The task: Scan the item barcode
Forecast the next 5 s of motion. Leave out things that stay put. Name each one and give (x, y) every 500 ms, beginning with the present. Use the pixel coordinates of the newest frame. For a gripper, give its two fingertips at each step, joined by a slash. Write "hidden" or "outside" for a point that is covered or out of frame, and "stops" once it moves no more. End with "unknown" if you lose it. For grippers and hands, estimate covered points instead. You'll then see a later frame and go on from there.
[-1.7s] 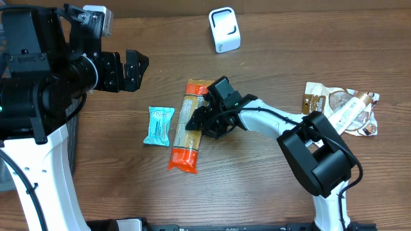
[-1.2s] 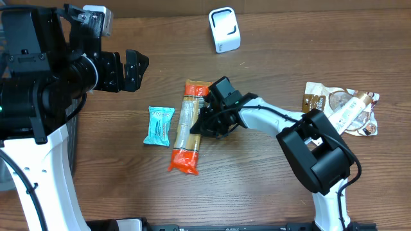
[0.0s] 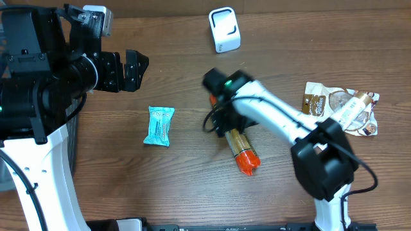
orange-ended spaghetti pack: (232, 132) (231, 130) (231, 130) (240, 114) (232, 92) (219, 82) (232, 47) hidden (250, 12) (248, 20) (243, 25)
robot's right gripper: (225, 132)/(248, 124) (226, 145)/(247, 138) (233, 150)/(235, 149) (245, 129)/(249, 128) (237, 112)/(241, 110) (215, 106)/(217, 106) (227, 77)/(231, 76) (265, 12)/(270, 10) (261, 16)/(263, 13) (264, 27)/(266, 24) (263, 32)/(265, 29)

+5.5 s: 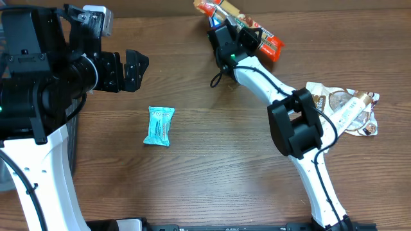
orange-ended spaghetti pack: (239, 28) (301, 27) (316, 55) (332, 82) (341, 99) stops
small teal packet: (159, 126) (159, 126) (159, 126) (159, 126) (159, 126) (159, 126) (159, 126) (160, 125) (170, 122) (214, 112) (240, 109)
robot's right gripper: (258, 37)/(260, 34) (302, 46)/(308, 45) (331, 87)/(335, 88) (330, 106)/(336, 110) (344, 74)/(360, 83) (234, 69)/(251, 69) (167, 123)/(183, 119) (164, 140)/(172, 138) (178, 136)/(178, 136) (230, 120)/(230, 120) (253, 125)/(253, 125)

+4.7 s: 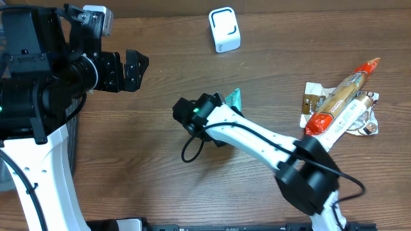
small teal packet: (232, 108) (245, 109) (222, 117) (229, 121) (229, 123) (229, 124) (225, 124) (190, 122) (186, 131) (205, 127) (214, 126)
robot's right gripper: (242, 125)/(242, 125) (252, 124)/(252, 124) (229, 133)/(231, 129) (219, 143)/(228, 126) (214, 123)/(233, 112) (217, 126)/(235, 122) (232, 127)/(233, 126) (187, 124)/(188, 124) (184, 138)/(186, 138) (208, 131)/(217, 131) (226, 116)/(231, 115)

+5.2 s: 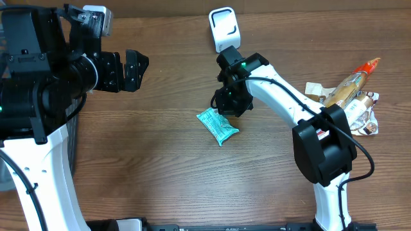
small teal packet: (218, 126) (219, 126) (220, 126) (221, 126) (216, 130) (215, 132) (209, 128) (203, 124) (200, 124) (192, 122) (206, 113)
robot's right gripper: (224, 114)/(224, 114) (218, 122)/(218, 122) (215, 120)/(225, 119) (204, 133)/(215, 124) (217, 116)/(248, 118) (216, 141)/(236, 145) (209, 129)/(224, 129) (213, 119)/(231, 120) (201, 125)/(215, 129) (202, 130)/(203, 130) (222, 124)/(223, 124)

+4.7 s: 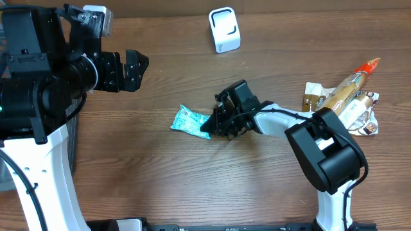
small teal packet: (192, 122) (216, 107) (229, 105) (236, 48) (241, 4) (235, 10) (231, 14) (233, 14) (262, 8) (369, 68) (353, 116)
robot's right gripper: (204, 129)/(205, 130) (228, 115)/(228, 115) (243, 115)/(243, 115) (260, 33)/(260, 33) (254, 1)/(254, 1) (244, 10)/(244, 10) (244, 12)/(244, 12) (242, 13)/(242, 13) (289, 28)/(289, 28) (374, 91)/(374, 91) (349, 110)/(365, 127)

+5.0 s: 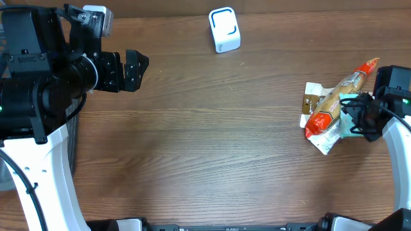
small teal packet: (353, 116) (368, 162) (370, 165) stops
robot's left gripper: (104, 58)/(145, 62) (104, 58)/(145, 62) (104, 58)/(145, 62) (104, 58)/(145, 62) (104, 58)/(145, 62) (104, 58)/(145, 62) (104, 58)/(145, 62) (104, 58)/(145, 62) (104, 58)/(145, 62) (94, 58)/(140, 68) (123, 111)/(162, 123)
robot's right gripper: (349, 110)/(365, 127) (332, 100)/(352, 116) (317, 116)/(350, 114) (318, 124)/(355, 120) (309, 116)/(350, 101) (298, 135)/(334, 125) stops

